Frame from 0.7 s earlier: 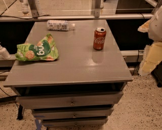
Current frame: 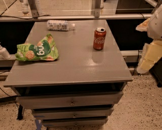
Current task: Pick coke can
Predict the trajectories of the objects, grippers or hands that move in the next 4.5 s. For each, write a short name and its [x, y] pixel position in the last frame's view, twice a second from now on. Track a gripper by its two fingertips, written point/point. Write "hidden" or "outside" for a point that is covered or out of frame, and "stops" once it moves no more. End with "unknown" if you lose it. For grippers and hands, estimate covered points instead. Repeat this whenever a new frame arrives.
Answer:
robot gripper: [139, 71]/[137, 28] [127, 63]/[127, 27] [114, 55]/[117, 25] [111, 53]/[116, 25] [108, 52]/[115, 26] [101, 47]/[110, 27] [98, 45]/[107, 29] [94, 44]/[103, 30] [93, 42]/[100, 33] [93, 40]/[98, 34]

